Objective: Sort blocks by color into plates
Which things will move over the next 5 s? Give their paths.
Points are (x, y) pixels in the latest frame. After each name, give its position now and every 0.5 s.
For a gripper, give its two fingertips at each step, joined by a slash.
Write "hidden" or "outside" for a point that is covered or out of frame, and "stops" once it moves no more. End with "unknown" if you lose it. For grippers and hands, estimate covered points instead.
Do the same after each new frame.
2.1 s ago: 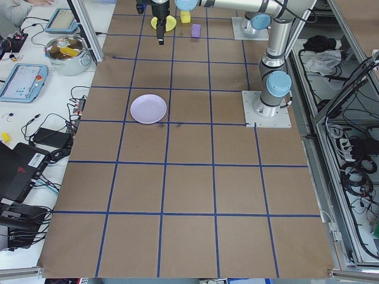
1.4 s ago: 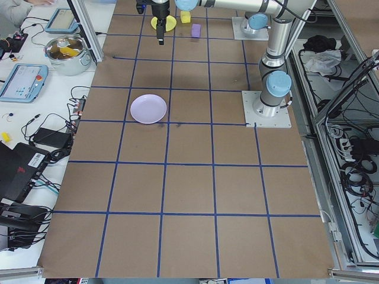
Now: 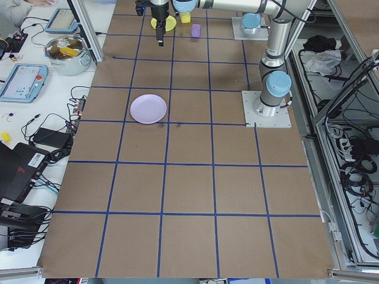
yellow block: (185, 17) (185, 17) (185, 17) (183, 14) (175, 7) hidden hidden hidden hidden hidden hidden
right gripper: (183, 10)/(188, 11) (183, 12)/(188, 14) (183, 14)/(188, 16) (181, 14)/(185, 16) (173, 6)/(177, 8) (167, 7)/(170, 9) (161, 16)/(165, 18) (161, 12)/(165, 14) (166, 10)/(171, 11) (180, 14)/(184, 14) (189, 18)/(193, 18)

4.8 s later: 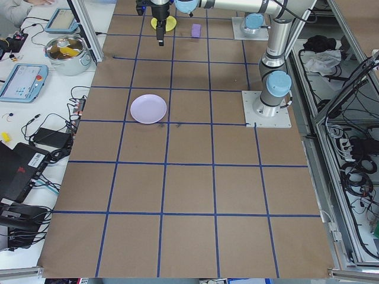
purple block: (196, 31) (196, 31) (196, 31) (196, 31) (194, 29) (192, 28) (189, 29) (186, 37) (185, 50) (184, 62) (184, 66)
right gripper: (188, 16)/(192, 16) (190, 21)/(194, 22) (191, 25)/(195, 24) (192, 30)/(196, 24) (191, 30)/(194, 24) (189, 28)/(192, 23) (187, 29)/(189, 24) (183, 37)/(187, 32) (182, 49)/(187, 44) (181, 61)/(188, 56) outside

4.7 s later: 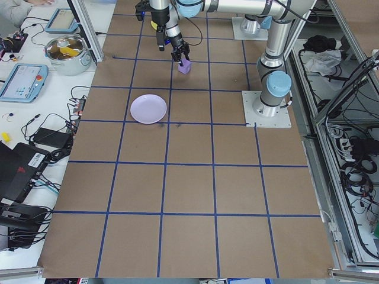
left gripper: (162, 50)/(162, 47) (164, 46)/(164, 43) (166, 42)/(166, 39) (174, 46)/(175, 42) (182, 52)/(184, 47) (181, 57)/(183, 52) (180, 62)/(181, 57) (180, 67)/(182, 62) (183, 72)/(185, 67) (181, 71)/(182, 67) (177, 70)/(178, 66)

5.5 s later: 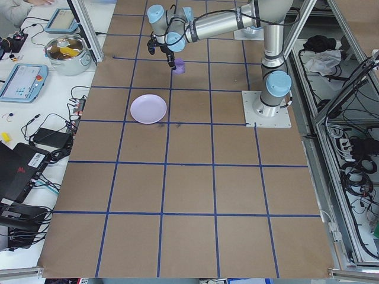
purple block: (178, 66) (164, 80) (153, 93) (147, 101) (145, 105) stops
left gripper: (174, 69)/(174, 65) (158, 83)/(159, 79) (146, 95)/(147, 91) (142, 103)/(143, 99) (139, 104)/(140, 99) (138, 97)/(139, 92) (147, 80)/(148, 76) (160, 61)/(160, 57) (170, 45)/(170, 41) stops

